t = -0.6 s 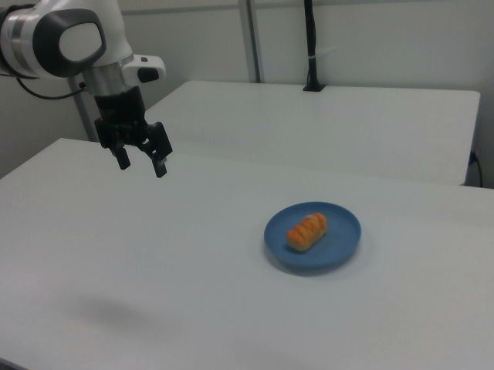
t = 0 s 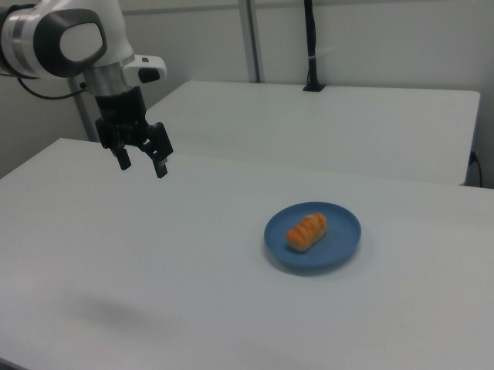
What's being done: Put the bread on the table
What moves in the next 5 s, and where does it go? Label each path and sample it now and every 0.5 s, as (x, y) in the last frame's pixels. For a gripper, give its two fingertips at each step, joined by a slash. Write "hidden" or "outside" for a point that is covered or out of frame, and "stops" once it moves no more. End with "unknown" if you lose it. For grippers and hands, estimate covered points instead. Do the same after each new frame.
golden bread roll: (307, 232) (307, 232) (307, 232) (307, 232) (307, 232) (307, 232) (307, 232) (305, 224) (303, 212) (284, 202) (222, 198)
gripper: (162, 174)/(129, 168) (191, 183)/(155, 175) (251, 186)/(215, 177) (307, 194)/(276, 182) (323, 216)/(295, 202) (318, 229)/(292, 213) (320, 237)/(296, 222) (316, 236)/(302, 227) (316, 224)/(305, 218) (303, 198)/(292, 192) (237, 183)/(225, 179)

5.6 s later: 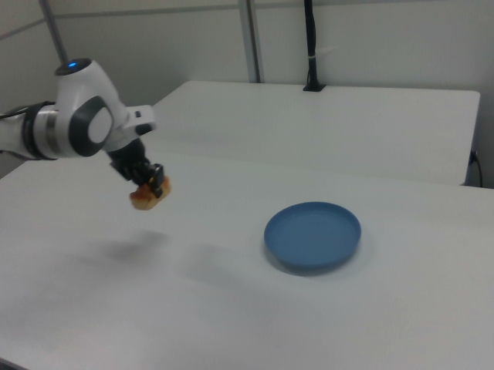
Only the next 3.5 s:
golden bread roll: (150, 193) (113, 225) (76, 257) (54, 277) (53, 281) (53, 285) stops
gripper: (160, 193)/(148, 190) (92, 236)/(80, 234) (71, 267)/(59, 265) (60, 279)/(47, 276) (58, 283)/(38, 277) (61, 238)/(38, 233) (116, 185)/(86, 181) (157, 160)/(122, 156)

